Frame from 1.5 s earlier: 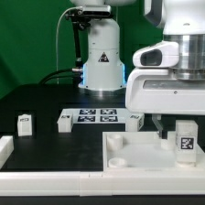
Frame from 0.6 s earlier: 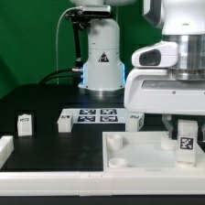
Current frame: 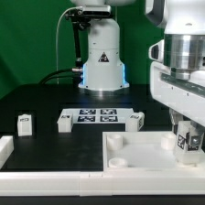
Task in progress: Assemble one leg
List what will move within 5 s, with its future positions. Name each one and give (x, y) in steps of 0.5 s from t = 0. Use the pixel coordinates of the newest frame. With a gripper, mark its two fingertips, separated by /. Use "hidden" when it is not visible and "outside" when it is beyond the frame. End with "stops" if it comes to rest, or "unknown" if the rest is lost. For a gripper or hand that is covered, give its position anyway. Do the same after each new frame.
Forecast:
gripper: (180, 136)/(192, 142) (183, 136)/(188, 143) (177, 134)/(202, 147) (166, 139)/outside (168, 137)/outside (178, 137)/(196, 138) (180, 136)/(198, 139) (183, 136)/(196, 141) (186, 135)/(194, 142) (175, 134)/outside (169, 137)/outside

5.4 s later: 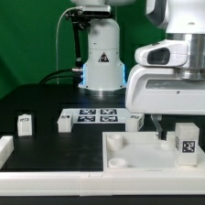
gripper: (166, 139)/outside (177, 139)/(194, 140) (179, 138)/(197, 141) (181, 137)/(193, 143) (183, 137)/(190, 143) (175, 134)/(203, 146) (170, 136)/outside (167, 138)/outside (177, 139)/(195, 140) (179, 137)/(196, 142) (181, 136)/(190, 142)

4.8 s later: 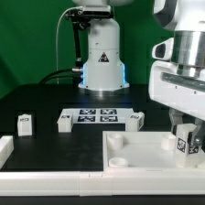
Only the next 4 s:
white table leg with tags: (187, 147) (187, 147) (187, 147) (187, 147) (187, 147) (185, 147) (184, 147) (179, 146) (169, 146)
white square tabletop: (153, 154) (153, 155) (153, 155) (153, 155) (153, 155) (151, 155) (150, 154) (145, 151) (136, 149)
gripper: (181, 136)/(192, 142) (181, 136)/(188, 142) (170, 132)/(202, 144) (166, 134)/outside (168, 135)/(203, 137) (177, 136)/(195, 137) (180, 134)/(199, 137) (170, 131)/(187, 136) (159, 129)/(183, 137)

